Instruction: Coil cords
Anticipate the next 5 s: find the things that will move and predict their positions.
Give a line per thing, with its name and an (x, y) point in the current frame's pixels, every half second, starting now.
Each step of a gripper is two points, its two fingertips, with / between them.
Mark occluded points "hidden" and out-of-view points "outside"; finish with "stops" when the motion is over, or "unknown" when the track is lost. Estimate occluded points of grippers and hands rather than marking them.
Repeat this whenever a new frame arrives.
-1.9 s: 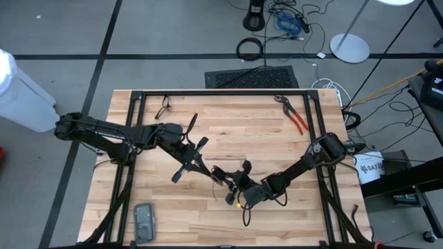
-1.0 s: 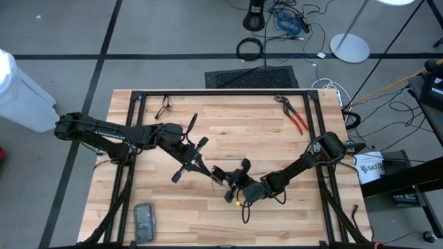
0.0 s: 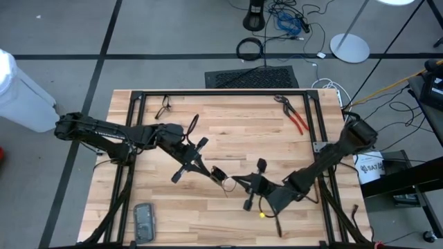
black spool of thin wire: (219, 175) (218, 175) (218, 176) (216, 180) (221, 183) (224, 183) (226, 182) (227, 181) (227, 181) (230, 182) (234, 183)
robot's left gripper: (209, 175)/(209, 175) (209, 175)/(209, 175) (209, 175)/(209, 175) (206, 180)/(206, 180) (212, 183)/(211, 183) (215, 182)/(214, 182) (216, 183)/(216, 183) (218, 181)/(218, 181) (218, 180)/(218, 180) (220, 181)/(220, 181) (225, 182)/(225, 182)
robot's right gripper: (232, 177)/(232, 177) (233, 170)/(233, 170) (225, 163)/(225, 163) (218, 159)/(218, 159) (216, 161)/(216, 161) (218, 166)/(218, 166) (215, 166)/(215, 166) (216, 166)/(216, 166) (216, 168)/(216, 168) (215, 166)/(215, 166) (219, 168)/(219, 165)

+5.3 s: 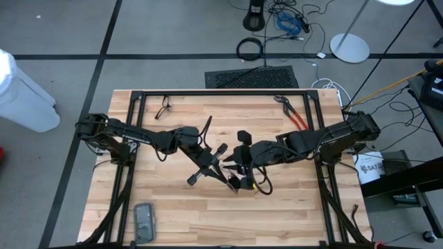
black spool of thin wire: (235, 183) (235, 183) (235, 183) (235, 183) (235, 183) (234, 178) (233, 174) (232, 171) stops
robot's left gripper: (226, 182)/(226, 182) (226, 182)/(226, 182) (226, 182)/(226, 182) (226, 182)/(226, 182) (226, 182)/(225, 182) (224, 178)/(224, 178) (221, 171)/(221, 172) stops
robot's right gripper: (223, 168)/(223, 163) (223, 169)/(223, 164) (224, 170)/(224, 165) (230, 165)/(230, 154) (235, 171)/(235, 160) (248, 187)/(251, 177) (239, 185)/(243, 177) (227, 178)/(231, 171) (227, 171)/(229, 168) (228, 172)/(228, 172) (230, 179)/(231, 176)

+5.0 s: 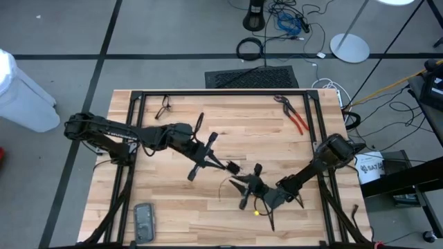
robot's left gripper: (224, 169)/(224, 169) (226, 162)/(226, 162) (224, 164)/(224, 164) (224, 164)/(224, 164) (224, 164)/(224, 165) (223, 166)/(223, 166) (223, 166)/(223, 166) (223, 166)/(223, 166) (223, 166)/(223, 166) (223, 167)/(223, 167) (224, 160)/(223, 167)
robot's right gripper: (230, 179)/(231, 176) (254, 187)/(254, 183) (255, 170)/(257, 165) (246, 164)/(248, 157) (240, 165)/(242, 158) (239, 167)/(240, 160) (239, 168)/(240, 161) (241, 165)/(243, 159) (237, 162)/(237, 161) (237, 163)/(237, 163) (241, 162)/(241, 162)

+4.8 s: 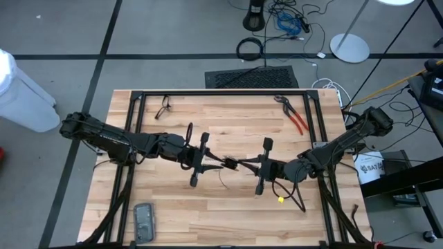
black spool of thin wire: (230, 163) (238, 161) (245, 150) (248, 145) stops
robot's left gripper: (224, 162)/(223, 167) (221, 157)/(219, 166) (217, 152)/(217, 160) (237, 150)/(239, 158) (232, 140)/(239, 154) (231, 139)/(238, 152) (233, 144)/(238, 154) (235, 148)/(236, 150) (234, 146)/(237, 152) stops
robot's right gripper: (239, 162)/(239, 162) (246, 160)/(246, 160) (257, 145)/(257, 145) stops

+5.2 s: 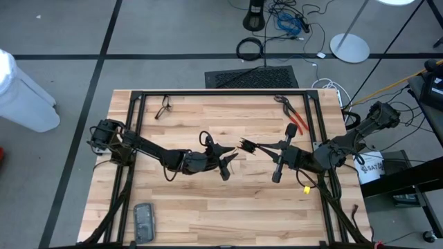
black spool of thin wire: (248, 146) (248, 146) (248, 146) (248, 146) (246, 143) (246, 143) (246, 144) (245, 152) (248, 155) (246, 151) (242, 143)
robot's left gripper: (235, 148)/(237, 153) (236, 150)/(237, 153) (235, 151)/(237, 153) (236, 150)/(236, 150) (248, 153)/(248, 153) (251, 156)/(251, 156) (244, 161)/(244, 161) (228, 144)/(228, 144) (216, 140)/(216, 140) (225, 143)/(225, 143) (230, 140)/(230, 140)

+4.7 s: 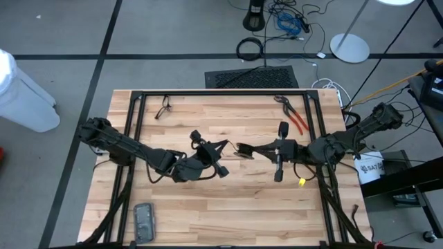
black spool of thin wire: (244, 150) (240, 139) (237, 134) (235, 131) (235, 133) (239, 128) (243, 126) (244, 126) (246, 127) stops
robot's left gripper: (227, 140)/(227, 140) (232, 138)/(232, 138) (238, 139)/(238, 139) (242, 141)/(242, 141) (243, 144)/(244, 147) (241, 150)/(244, 155) (234, 146)/(237, 150) (231, 140)/(238, 150) (236, 136)/(246, 145) (239, 133)/(250, 143) (244, 136)/(251, 143)
robot's right gripper: (253, 149)/(253, 149) (249, 141)/(249, 141) (242, 132)/(242, 132) (243, 131)/(243, 131) (243, 132)/(243, 132) (247, 127)/(247, 127) (251, 125)/(251, 125) (253, 125)/(253, 125) (254, 127)/(254, 127) (256, 129)/(256, 129) (256, 129)/(256, 129)

